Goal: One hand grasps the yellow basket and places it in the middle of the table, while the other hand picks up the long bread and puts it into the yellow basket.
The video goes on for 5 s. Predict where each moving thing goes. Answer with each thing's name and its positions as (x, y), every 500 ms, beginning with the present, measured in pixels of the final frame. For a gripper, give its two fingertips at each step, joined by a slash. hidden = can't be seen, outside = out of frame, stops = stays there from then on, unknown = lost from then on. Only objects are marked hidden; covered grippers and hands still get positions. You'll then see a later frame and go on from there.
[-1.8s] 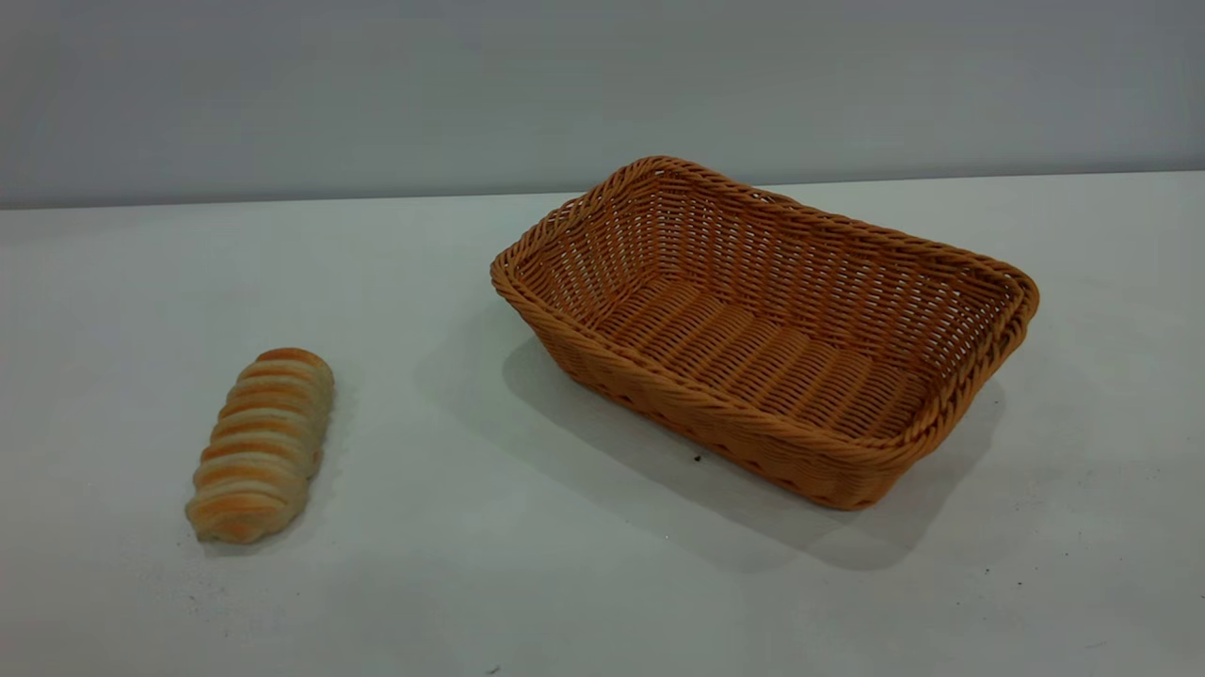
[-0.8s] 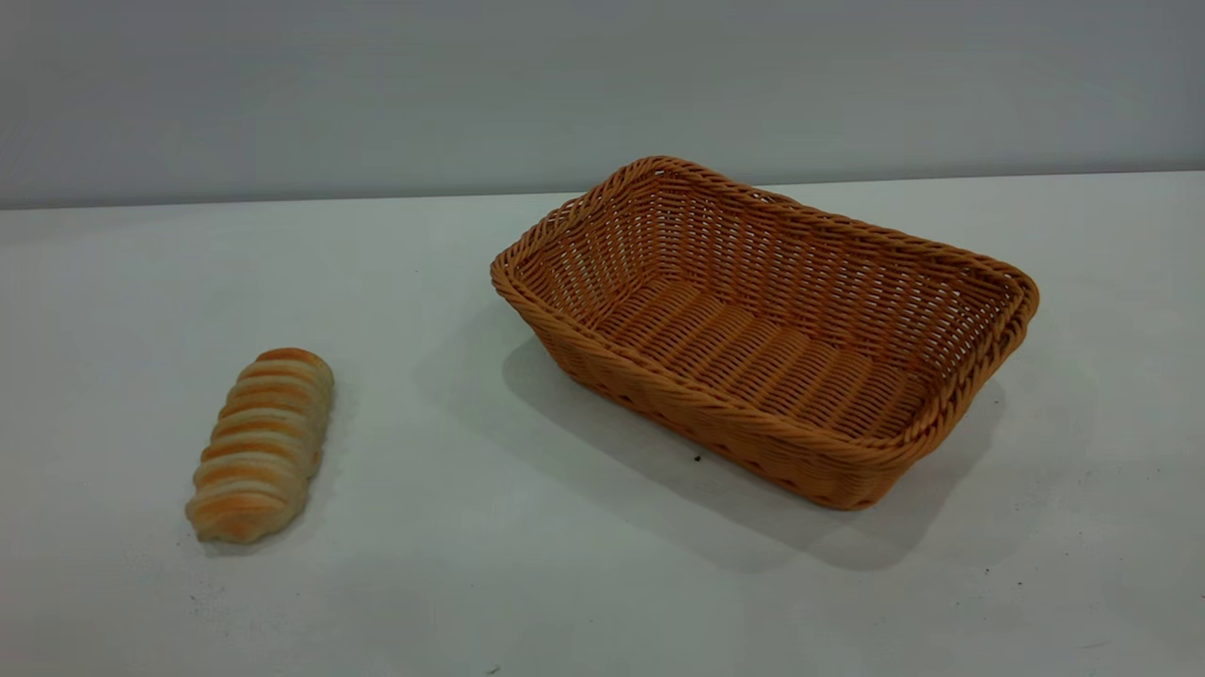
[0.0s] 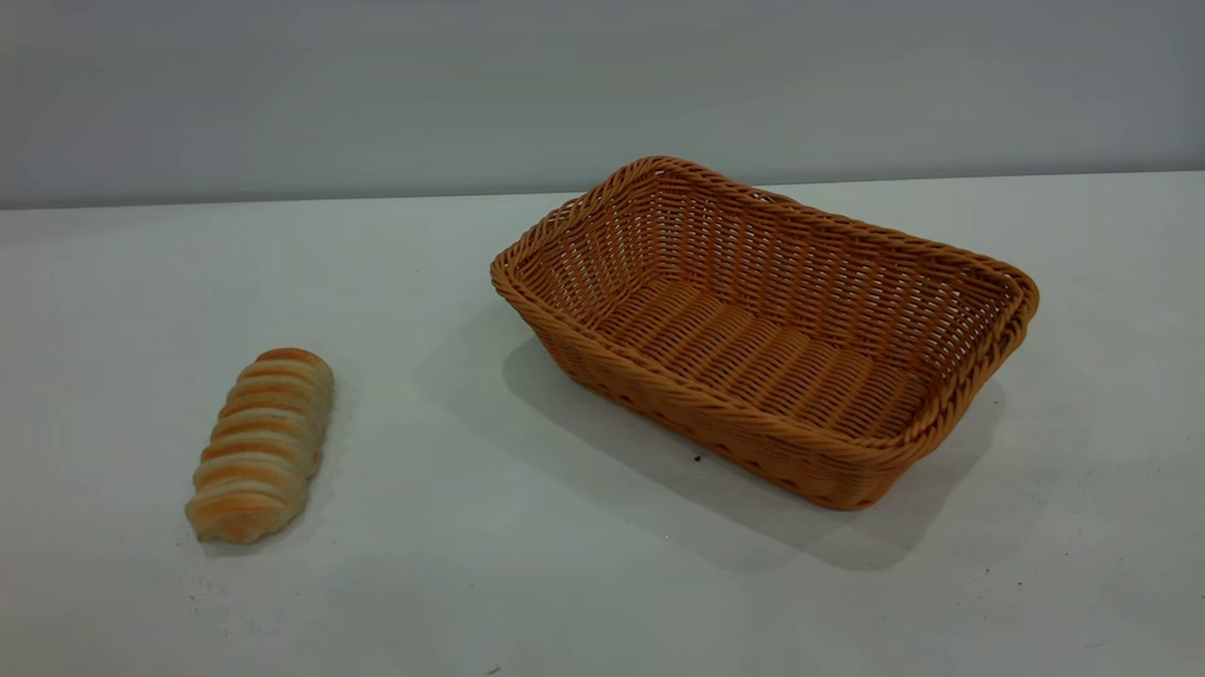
woven wicker basket: (764, 333) (764, 333) (764, 333) (764, 333) (764, 333) (764, 333) (764, 333) (764, 333) (764, 333) (736, 328) (680, 349)
robot's left gripper: outside outside outside outside outside outside outside/(210, 3) outside/(215, 10) outside/(215, 8) stops
robot's right gripper: outside outside outside outside (1157, 299)/outside (1062, 305)/(1137, 349) (987, 308)/(1052, 349) (958, 351)/(1020, 391) (934, 369)/(992, 409) (854, 396)/(907, 429) (857, 423)/(863, 426)

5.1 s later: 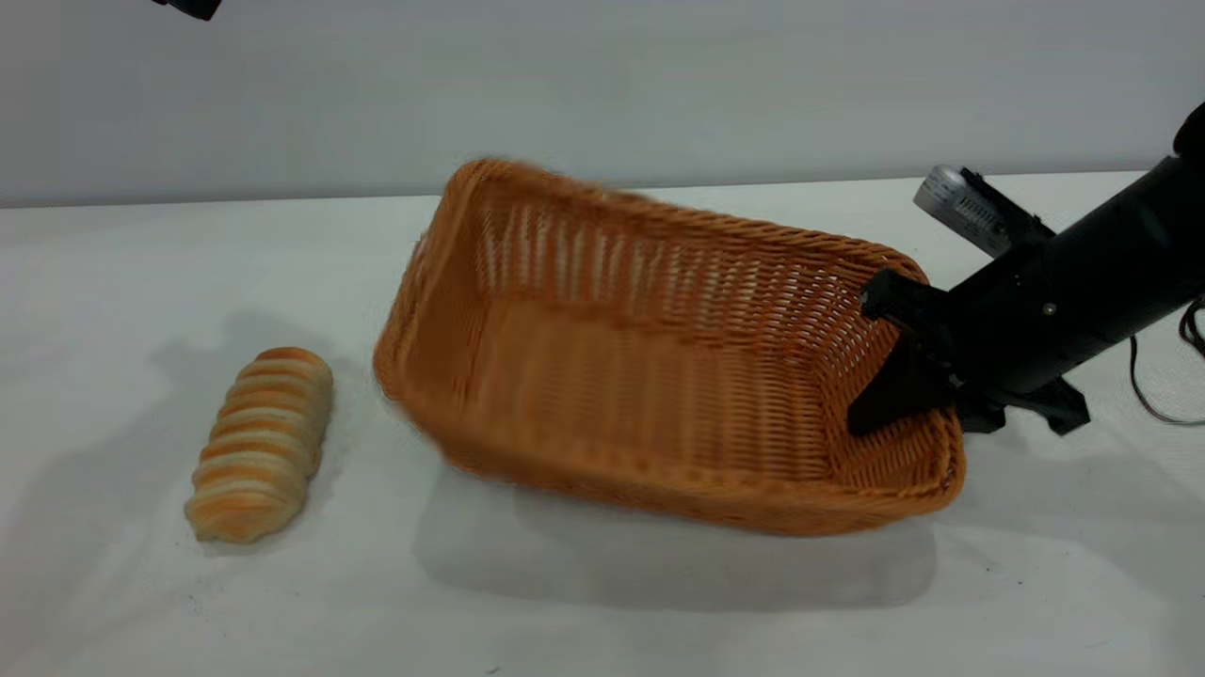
woven wicker basket: (665, 355) (602, 385) (585, 365) (578, 353) (576, 359) stops
robot's left gripper: outside outside/(214, 3) outside/(214, 10) outside/(213, 7) outside/(213, 7) outside/(213, 10) outside/(213, 12) (173, 0)/(215, 14) (180, 9)/(222, 20) (174, 27)/(215, 39) (143, 77)/(183, 87)
robot's right gripper: (858, 423)/(863, 427) (816, 384)/(822, 385) (785, 390)/(791, 392) (774, 383)/(780, 385) (766, 396)/(797, 404) (760, 379)/(822, 391) (849, 234)/(912, 241) (1083, 8)/outside outside outside outside

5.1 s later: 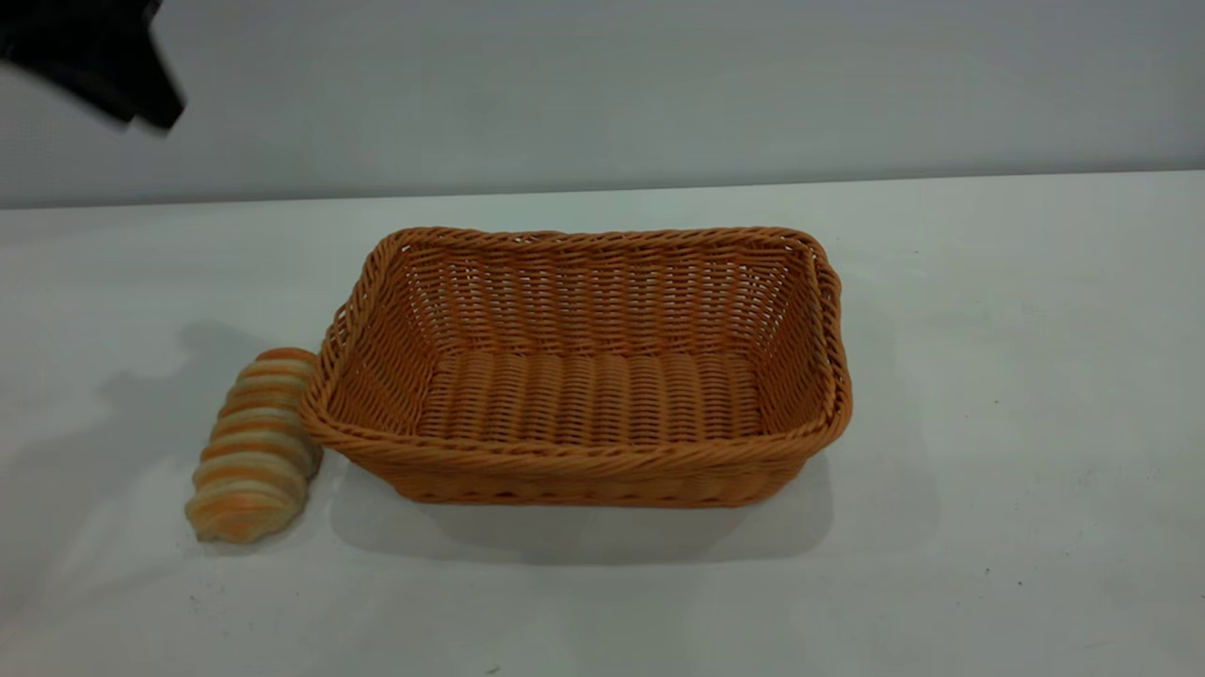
long striped bread: (262, 446) (262, 446) (275, 442) (298, 435) (284, 398) (271, 271) (326, 180) (426, 244) (525, 308) (550, 355) (557, 369)
robot's left gripper: (128, 115)/(168, 123) (184, 299)/(218, 298) (215, 390)/(248, 390) (276, 394)/(304, 390) (289, 394)/(290, 394) (226, 193)/(227, 193) (373, 129)/(374, 130) (498, 222)/(499, 223) (540, 247)/(542, 249) (515, 222)/(540, 244) outside

